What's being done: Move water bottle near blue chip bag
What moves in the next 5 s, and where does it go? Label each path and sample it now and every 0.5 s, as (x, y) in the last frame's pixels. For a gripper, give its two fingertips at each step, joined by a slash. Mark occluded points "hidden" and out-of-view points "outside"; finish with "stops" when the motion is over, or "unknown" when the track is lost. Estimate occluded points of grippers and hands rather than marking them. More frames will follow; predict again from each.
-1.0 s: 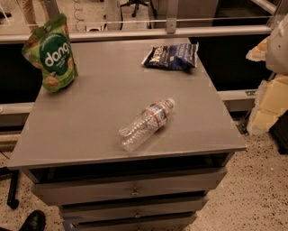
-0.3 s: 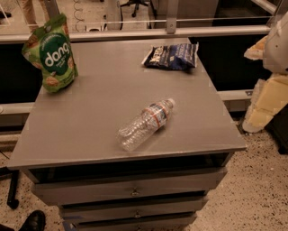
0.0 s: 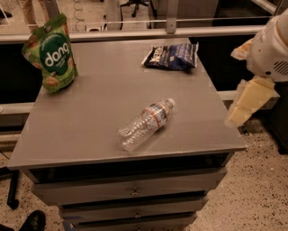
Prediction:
clear plastic water bottle: (146, 124) (146, 124) (146, 124) (146, 124) (145, 123) (143, 114) (153, 104) (169, 94) (173, 92) (177, 85) (179, 73)
robot gripper with yellow fingers: (228, 125)/(232, 54) (195, 125)/(196, 59) (176, 127)/(173, 65) (164, 131)/(157, 71) (155, 132)/(146, 83) (154, 124)/(149, 94) (163, 116)/(160, 92) (176, 107)/(176, 84) (180, 104)/(180, 82) (183, 97)/(183, 75) (185, 83)/(185, 64)

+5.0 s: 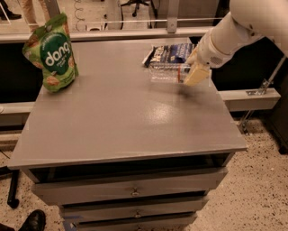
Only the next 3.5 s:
clear plastic water bottle: (179, 73) (177, 65) (176, 62) (175, 60) (175, 59) (174, 64) (173, 66) (172, 66)
blue chip bag: (172, 56) (172, 55) (172, 53) (172, 52) stops
robot gripper with yellow fingers: (185, 83)/(185, 64) (183, 76)/(184, 57) (182, 73)/(183, 53) (181, 72)/(183, 51) (180, 71)/(182, 50) (182, 83)/(187, 39) (187, 84)/(194, 33) (190, 83)/(199, 31)

